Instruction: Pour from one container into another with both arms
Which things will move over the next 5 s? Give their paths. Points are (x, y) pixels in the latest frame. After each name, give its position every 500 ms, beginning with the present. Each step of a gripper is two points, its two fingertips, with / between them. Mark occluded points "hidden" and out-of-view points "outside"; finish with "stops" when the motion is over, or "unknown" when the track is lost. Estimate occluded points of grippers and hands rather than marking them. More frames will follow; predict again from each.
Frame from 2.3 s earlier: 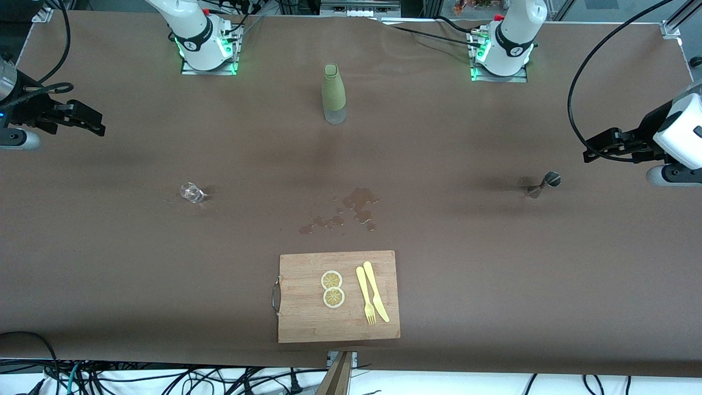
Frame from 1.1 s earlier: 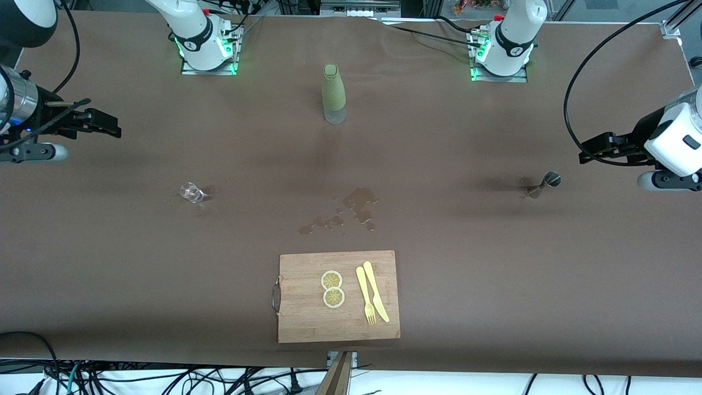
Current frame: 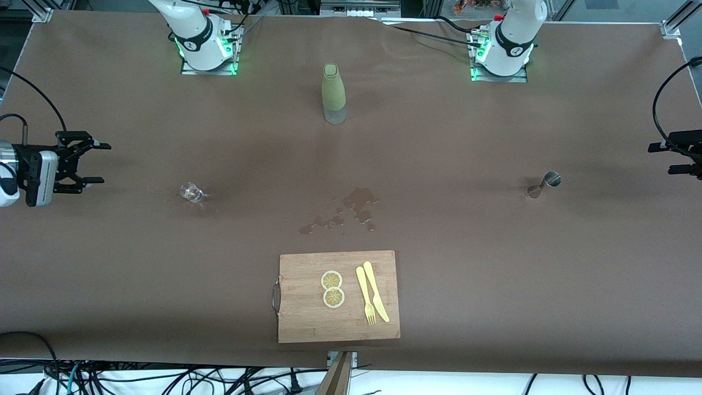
small clear glass cup: (192, 193) (192, 193) (192, 193) (192, 193) (192, 193) (191, 192) (190, 191) (194, 192) (217, 196) (262, 208) (307, 214)
metal jigger: (544, 184) (544, 184) (544, 184) (544, 184) (544, 184) (543, 184) (543, 183) (520, 195) (456, 208) (397, 209) (371, 209)
robot's left gripper: (649, 149)/(668, 169) (611, 157)/(612, 184) (574, 168)/(577, 197) (552, 170)/(555, 197) (541, 170)/(543, 198) (538, 175)/(539, 193) (536, 181)/(537, 187) (523, 191)/(523, 197) (451, 207)/(450, 214) (387, 206)/(386, 212) (370, 206)/(369, 213)
robot's right gripper: (103, 179)/(109, 148) (141, 204)/(141, 173) (172, 212)/(172, 184) (194, 208)/(192, 181) (200, 202)/(197, 178) (202, 201)/(199, 178) (206, 193)/(205, 184) (208, 190)/(207, 184) (233, 190)/(232, 186) (288, 206)/(287, 202) (324, 215)/(324, 211)

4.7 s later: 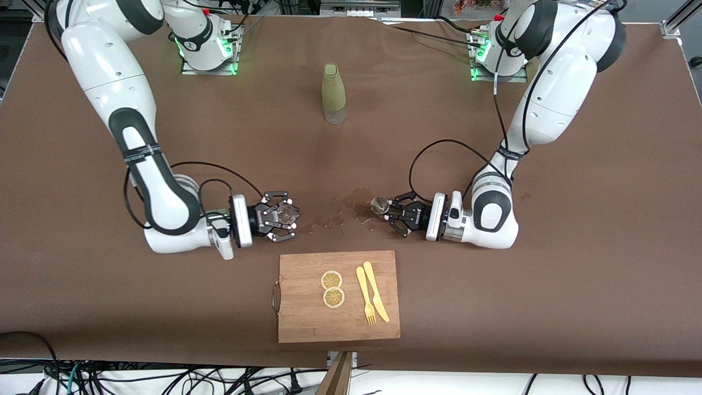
small clear glass cup: (285, 215) (321, 212) (333, 209) (333, 208) (333, 208) (336, 209) (340, 212) (340, 213) (339, 214) (331, 217) (283, 224)
metal jigger: (380, 208) (364, 210) (354, 211) (351, 212) (350, 212) (350, 212) (350, 212) (349, 213) (347, 214) (347, 215) (362, 224)
robot's left gripper: (377, 205)/(375, 211) (363, 207)/(362, 214) (353, 207)/(352, 213) (351, 208)/(350, 215) (350, 208)/(349, 215) (350, 209)/(349, 215) (351, 210)/(350, 217) (350, 211)/(349, 218) (348, 211)/(347, 218) (348, 211)/(347, 218) (360, 221)/(360, 228)
robot's right gripper: (306, 214)/(305, 210) (339, 214)/(339, 209) (346, 212)/(346, 208) (345, 211)/(345, 206) (342, 211)/(342, 207) (344, 213)/(344, 209) (345, 215)/(345, 211) (345, 217)/(345, 212) (346, 218)/(346, 213) (343, 221)/(344, 216) (302, 224)/(302, 219)

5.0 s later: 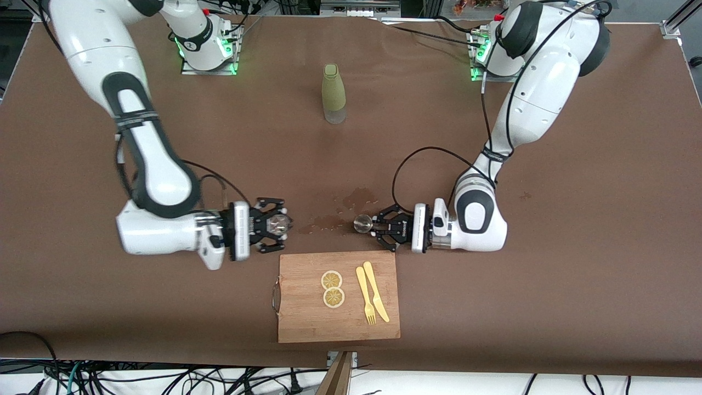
small clear glass cup: (279, 225) (220, 221) (203, 215) (204, 210) stops
metal jigger: (363, 225) (425, 226) (495, 218) (528, 205) (538, 196) stops
robot's left gripper: (362, 222)/(362, 229) (416, 224)/(415, 231) (488, 215)/(487, 222) (526, 204)/(526, 210) (533, 193)/(533, 199) (532, 192)/(532, 197) (531, 189)/(531, 199) (552, 192)/(550, 221) (581, 189)/(579, 216) (589, 183)/(601, 202) (595, 177)/(623, 196)
robot's right gripper: (296, 225)/(296, 220) (237, 223)/(236, 218) (221, 213)/(220, 209) (222, 208)/(221, 205) (226, 208)/(225, 202) (213, 218)/(211, 192) (177, 218)/(174, 189) (124, 206)/(124, 176) (88, 181)/(101, 153) (68, 151)/(99, 132) (54, 130)/(94, 129)

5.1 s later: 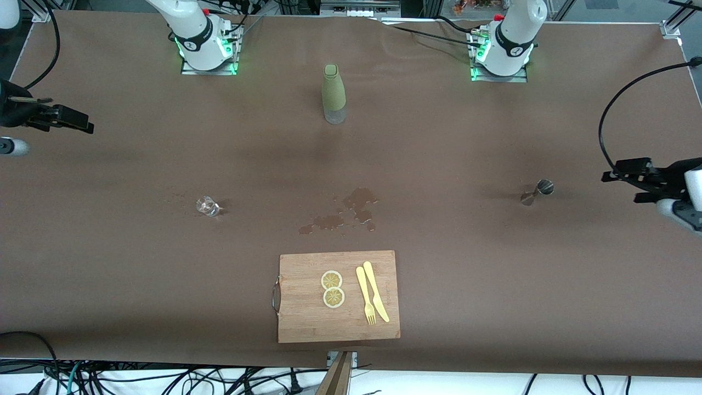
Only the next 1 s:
robot's left gripper: (604, 178)/(634, 197) (619, 172)/(661, 184) (597, 157)/(641, 162)
robot's right gripper: (49, 128)/(90, 130) (36, 135)/(78, 138) (38, 133)/(80, 135)

